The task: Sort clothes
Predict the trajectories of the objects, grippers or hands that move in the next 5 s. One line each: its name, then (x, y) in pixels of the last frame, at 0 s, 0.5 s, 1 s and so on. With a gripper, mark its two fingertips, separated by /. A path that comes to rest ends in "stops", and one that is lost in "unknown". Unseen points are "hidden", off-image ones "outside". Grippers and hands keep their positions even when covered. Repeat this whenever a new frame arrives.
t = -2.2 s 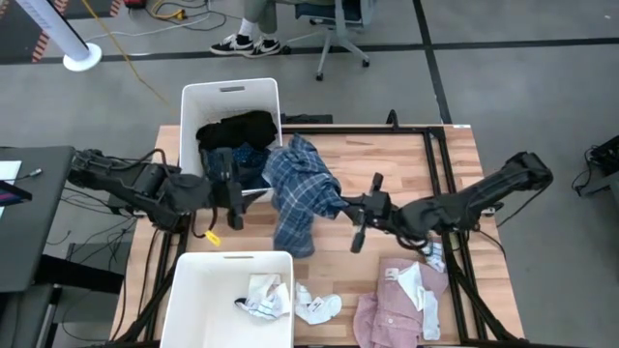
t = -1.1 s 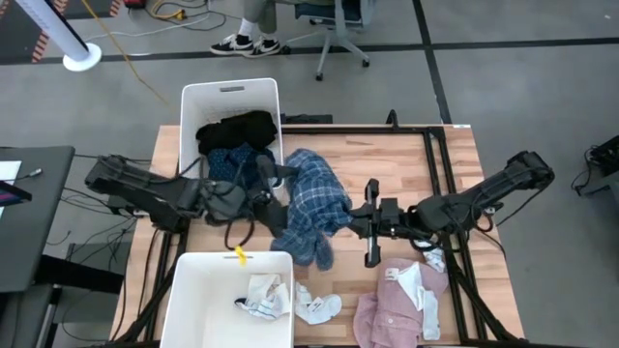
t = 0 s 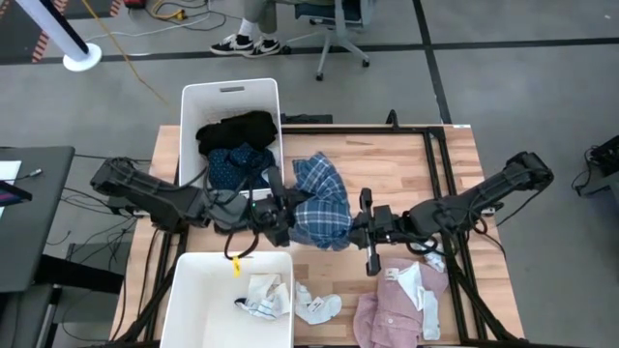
blue plaid garment: (320, 204) (313, 203) (294, 196) (284, 197) (280, 196) (275, 197) (273, 199) (278, 200) (286, 196) (298, 181) (305, 179)
robot's left gripper: (319, 204)/(319, 206) (311, 202)/(311, 204) (295, 188)/(295, 191) (286, 179)/(286, 182) (287, 174)/(287, 177) (284, 181)/(284, 184) (283, 185)/(282, 188) (286, 187)/(285, 191) (284, 161)/(284, 184) (274, 158)/(280, 183) (295, 160)/(304, 181)
robot's right gripper: (327, 224)/(327, 222) (329, 236)/(329, 223) (338, 242)/(339, 221) (338, 224)/(342, 203) (309, 223)/(311, 207) (294, 204)/(295, 185) (296, 195)/(297, 178) (298, 178)/(299, 177) (306, 160)/(306, 160) (326, 145)/(326, 145) (323, 159)/(323, 159)

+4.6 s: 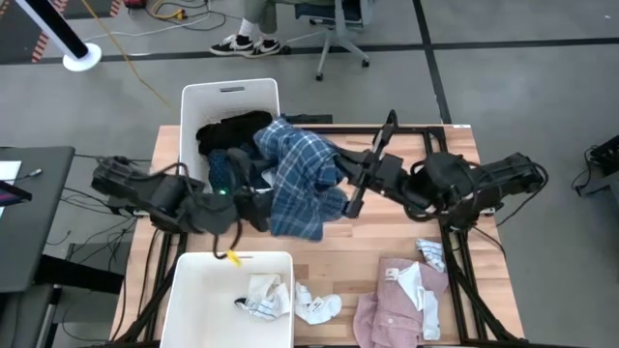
blue plaid garment: (301, 177) (306, 179) (312, 177) (310, 170) (295, 159) (280, 148) (257, 122) (235, 106) (248, 122) (253, 138) (251, 148)
robot's left gripper: (280, 160)/(285, 184) (298, 161)/(307, 181) (306, 161)/(315, 182) (315, 177)/(316, 182) (306, 175)/(306, 177) (274, 147)/(275, 149) (252, 116)/(253, 118) (230, 93)/(231, 95) (242, 100)/(244, 102) (245, 119)/(246, 121) (248, 139)/(248, 140)
robot's right gripper: (326, 147)/(326, 147) (323, 164)/(323, 164) (322, 180)/(322, 180) (319, 193)/(319, 193) (316, 193)/(317, 189) (314, 190)/(318, 173) (315, 196)/(319, 179) (322, 218)/(324, 200) (328, 232)/(328, 214) (330, 237)/(330, 219) (328, 237)/(328, 219)

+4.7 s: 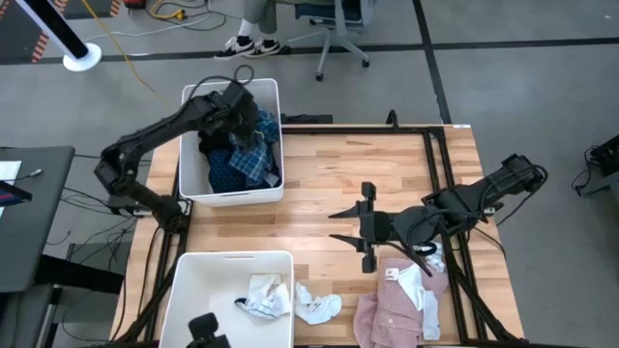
blue plaid garment: (252, 145) (249, 150) (246, 155) stops
white plastic bin: (231, 142) (230, 149) (228, 156) stops
robot's left gripper: (250, 126)/(250, 128) (244, 147)/(244, 149) (243, 147)/(244, 151) (238, 134)/(241, 146) (238, 114)/(243, 126) (229, 133)/(231, 150) (243, 201)/(239, 218) (257, 253)/(248, 271) (262, 267)/(253, 284) stops
robot's right gripper: (329, 234)/(330, 217) (328, 238)/(329, 220) (329, 238)/(329, 220) (329, 238)/(329, 220) (330, 238)/(330, 220) (335, 237)/(336, 221) (351, 257)/(349, 241) (372, 276)/(370, 259) (383, 289)/(383, 273) (400, 282)/(403, 268) (405, 277)/(407, 267)

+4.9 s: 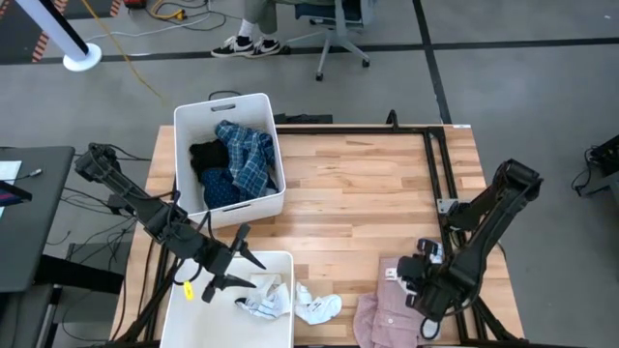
white sock: (416, 295) (408, 290) (399, 284) (381, 273) (324, 236) (331, 207) (317, 196) (319, 207) (318, 221) (291, 227) (240, 266)
robot's left gripper: (265, 270)/(256, 287) (265, 270)/(256, 287) (267, 268)/(258, 284) (271, 261)/(264, 279) (281, 238)/(276, 257) (307, 213)/(305, 241) (329, 197)/(332, 224) (334, 213)/(335, 223) (326, 227)/(326, 227) (282, 226)/(282, 226) (232, 264)/(232, 264)
robot's right gripper: (404, 278)/(406, 267) (404, 277)/(405, 272) (398, 277)/(398, 276) (370, 261)/(370, 261) (337, 230)/(337, 230) (327, 197)/(327, 197) (320, 191)/(320, 191) (323, 205)/(323, 205) (329, 217)/(329, 217) (341, 226)/(341, 214) (353, 237)/(353, 219)

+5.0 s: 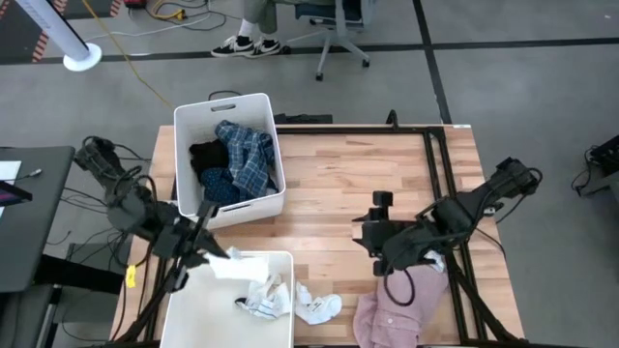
white sock: (240, 266) (246, 270) (253, 275) (259, 279) stops
robot's left gripper: (232, 264)/(232, 264) (230, 295)/(230, 295) (250, 283)/(250, 283) (259, 267)/(259, 268) (264, 270)/(262, 274) (263, 269)/(258, 283) (261, 281)/(253, 296) stops
robot's right gripper: (353, 237)/(353, 219) (355, 247)/(356, 230) (354, 248)/(354, 231) (354, 248)/(354, 231) (354, 251)/(354, 235) (354, 261)/(354, 244) (358, 277)/(356, 260) (352, 292)/(349, 276) (344, 300)/(340, 285) (334, 309)/(331, 295) (332, 305)/(332, 303)

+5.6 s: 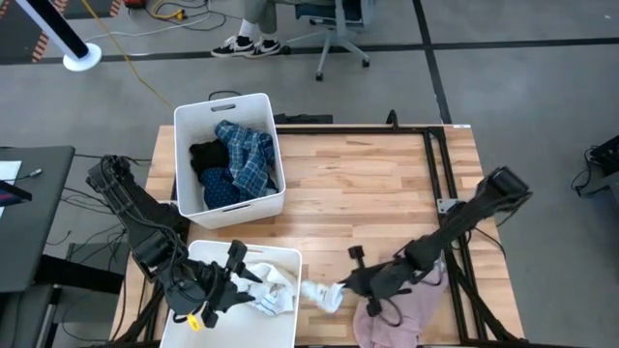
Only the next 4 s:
white sock: (323, 295) (331, 263) (335, 232) (318, 235) (309, 240) (305, 239) (291, 242) (271, 253) (251, 266)
robot's left gripper: (262, 283)/(255, 298) (277, 271)/(272, 287) (303, 240)/(300, 258) (323, 225)/(318, 256) (326, 230)/(323, 249) (315, 245)/(315, 245) (294, 243)/(294, 243) (262, 263)/(262, 263) (236, 272)/(236, 272)
robot's right gripper: (340, 287)/(340, 286) (347, 242)/(347, 242) (348, 219)/(348, 219) (325, 224)/(325, 224) (309, 231)/(309, 231) (316, 230)/(316, 230) (322, 232)/(322, 228) (337, 243)/(335, 229) (351, 263)/(348, 248)

